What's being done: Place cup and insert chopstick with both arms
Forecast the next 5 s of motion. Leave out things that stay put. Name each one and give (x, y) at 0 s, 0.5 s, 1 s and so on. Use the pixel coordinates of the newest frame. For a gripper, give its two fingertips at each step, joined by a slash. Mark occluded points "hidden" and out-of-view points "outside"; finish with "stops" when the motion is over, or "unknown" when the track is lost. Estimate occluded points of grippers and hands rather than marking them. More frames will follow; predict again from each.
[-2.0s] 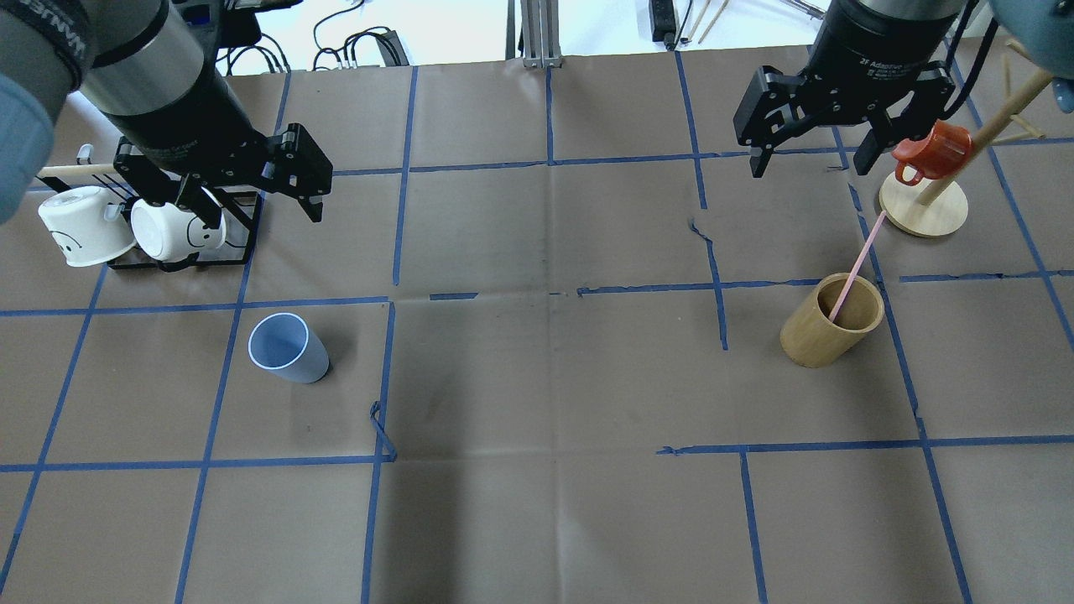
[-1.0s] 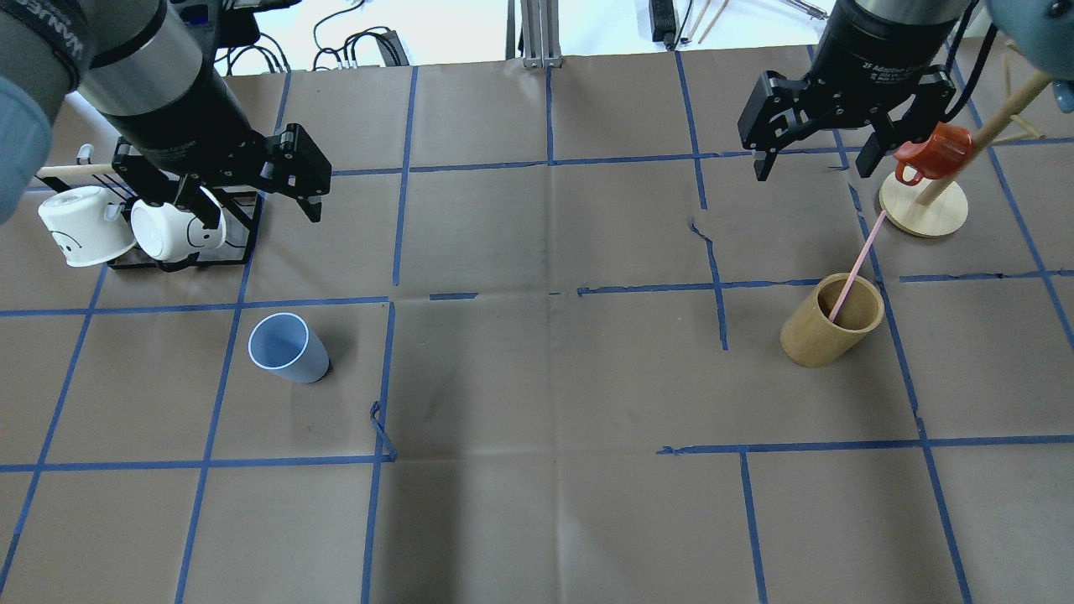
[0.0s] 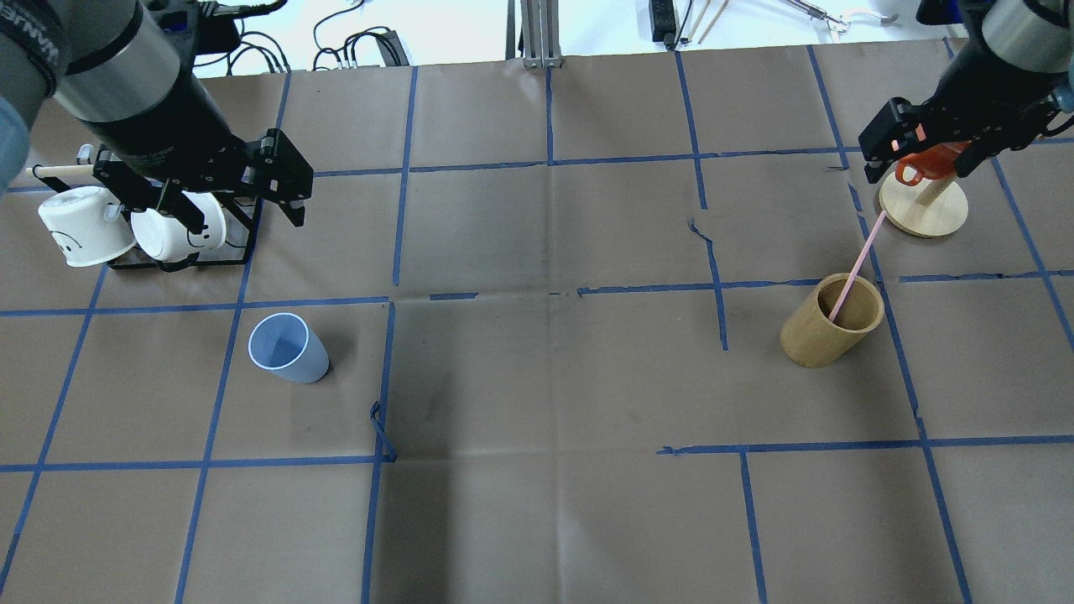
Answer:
light blue cup: (289, 347) (289, 347) (289, 347) (293, 339) (298, 331) (358, 294) (480, 264) (537, 260) (547, 261) stops
pink chopstick: (852, 277) (852, 277) (852, 277) (858, 274) (864, 271) (882, 223) (846, 183) (800, 180) (792, 181) (786, 182) (749, 173)
robot's left gripper: (204, 227)/(296, 220) (187, 269)/(268, 266) (250, 323)/(316, 320) (277, 344)/(325, 342) (300, 335)/(314, 334) (377, 281)/(381, 280) (500, 248)/(503, 247) (557, 243)/(560, 242) (547, 258)/(579, 249) (508, 227)/(575, 213) (389, 190)/(472, 182)
robot's right gripper: (871, 175)/(955, 171) (845, 211)/(920, 207) (836, 233)/(906, 230) (849, 235)/(887, 233) (870, 220)/(875, 220) (895, 156)/(901, 155) (864, 100)/(870, 99) (808, 97)/(814, 96) (803, 101)/(809, 101) (798, 101)/(803, 101) (767, 94)/(773, 95)

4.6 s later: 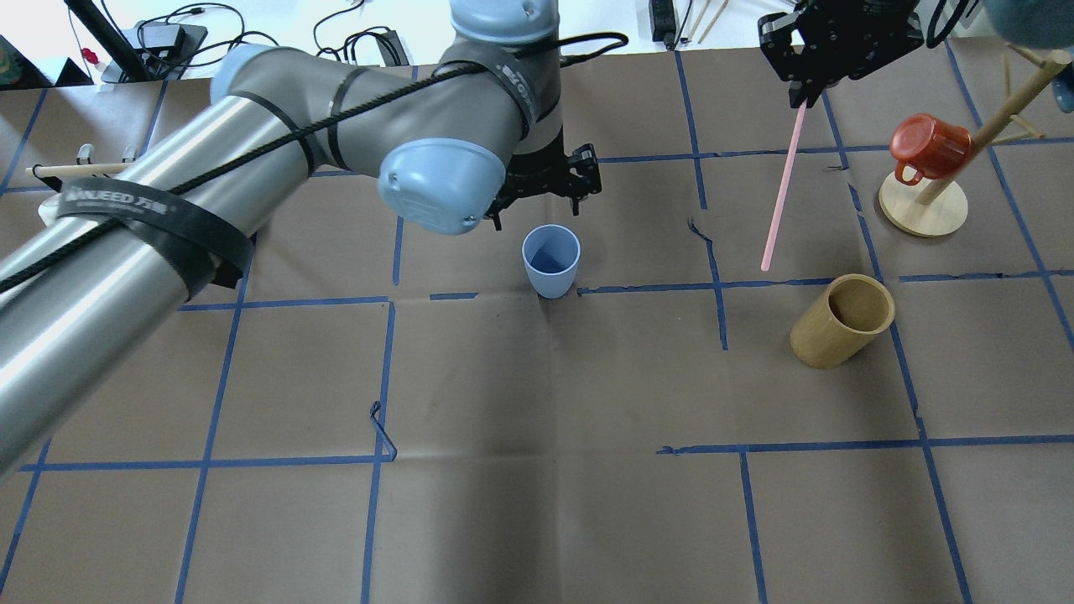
pink chopstick: (784, 181) (744, 171) (624, 134) (556, 156) (550, 180) (554, 200) (555, 209) (555, 217) stops
robot's left gripper: (497, 221)/(566, 207) (375, 187)/(458, 181) (273, 185)/(362, 186) (232, 216)/(322, 215) stops
robot's right gripper: (796, 101)/(802, 101) (757, 91)/(763, 92) (633, 59)/(639, 60) (558, 83)/(563, 84) (554, 113)/(559, 113) (559, 145)/(563, 145) (548, 148)/(572, 150) (558, 101)/(630, 106) (693, 85)/(780, 83) (754, 136)/(847, 135) (750, 160)/(841, 161)

